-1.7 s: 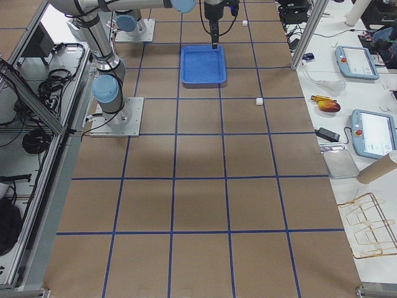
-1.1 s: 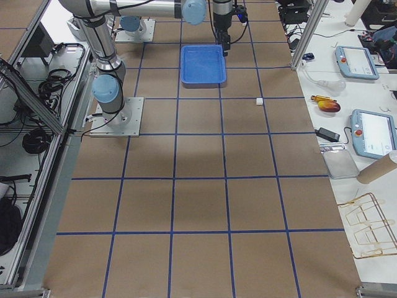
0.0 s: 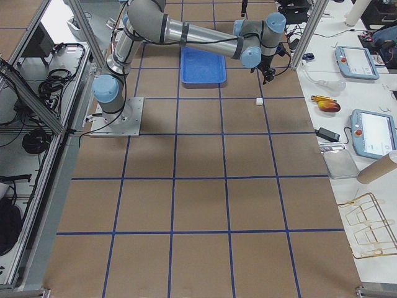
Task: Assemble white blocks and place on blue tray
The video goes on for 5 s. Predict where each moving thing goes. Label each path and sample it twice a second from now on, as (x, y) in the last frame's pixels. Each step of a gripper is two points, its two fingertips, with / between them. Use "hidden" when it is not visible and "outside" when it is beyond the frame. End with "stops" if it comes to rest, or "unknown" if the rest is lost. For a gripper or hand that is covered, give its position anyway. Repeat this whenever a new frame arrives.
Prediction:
small white block: hidden (245, 23) (245, 23) (240, 25) (233, 28) (226, 30) (217, 41) (208, 52) hidden hidden hidden
robot's left gripper: (244, 9)/(243, 17) (244, 15)/(243, 23) (244, 20)/(243, 25) (244, 20)/(244, 23) (236, 21)/(236, 23) (223, 28)/(223, 31) (214, 37)/(214, 40) (207, 48)/(207, 52) (202, 57)/(202, 60) (198, 60)/(198, 64) (199, 58)/(199, 65)
robot's right gripper: (252, 72)/(265, 81) (254, 80)/(270, 83) (257, 89)/(273, 89) (251, 95)/(267, 94) (248, 97)/(264, 97) (250, 99)/(265, 99) (251, 98)/(265, 99) (254, 98)/(261, 98) (256, 88)/(262, 88) (237, 72)/(243, 72) (212, 64)/(218, 64)

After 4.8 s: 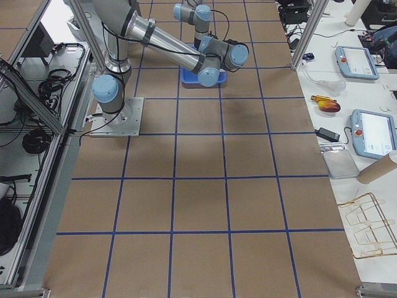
robot's left gripper: (198, 58)/(198, 65) (200, 56)/(200, 64) (203, 50)/(203, 56) (202, 52)/(202, 54) (201, 55)/(201, 55) stops
robot's right gripper: (219, 66)/(225, 66) (205, 63)/(211, 63) (199, 64)/(205, 64) (198, 63)/(204, 63) (198, 62)/(204, 62) (198, 60)/(203, 61) (197, 60)/(202, 60) (197, 60)/(202, 60) (196, 61)/(202, 61) (194, 61)/(204, 62) (192, 62)/(204, 63)

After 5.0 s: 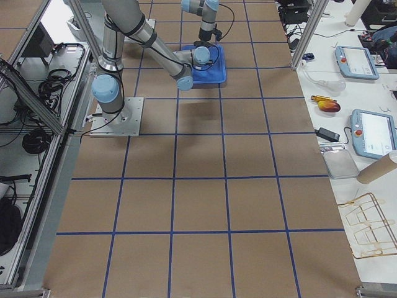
robot's left gripper: (200, 57)/(200, 58) (200, 58)/(200, 58) (200, 58)/(200, 58) (200, 58)/(200, 58) (199, 58)/(199, 59) (199, 58)/(199, 59) (199, 58)/(199, 59) (199, 59)/(199, 60) (199, 59)/(199, 59) (209, 48)/(209, 49) (217, 20)/(217, 22)
robot's right gripper: (193, 61)/(204, 63) (191, 62)/(202, 64) (194, 63)/(201, 64) (195, 63)/(201, 64) (195, 63)/(201, 64) (196, 64)/(202, 64) (196, 59)/(209, 60) (199, 53)/(214, 54) (198, 40)/(215, 43) (199, 34)/(215, 40) (199, 37)/(209, 46)

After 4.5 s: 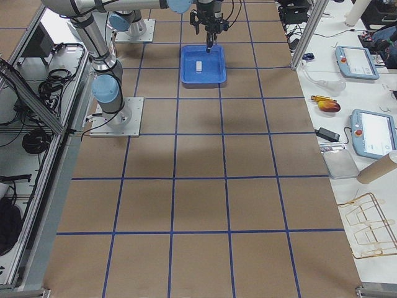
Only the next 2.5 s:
robot's left gripper: (210, 46)/(210, 47) (218, 18)/(218, 20) outside outside stops
robot's right gripper: (199, 35)/(215, 41) (199, 37)/(209, 46) (202, 31)/(207, 43) (203, 28)/(206, 41) (206, 25)/(208, 37) (211, 27)/(211, 39)

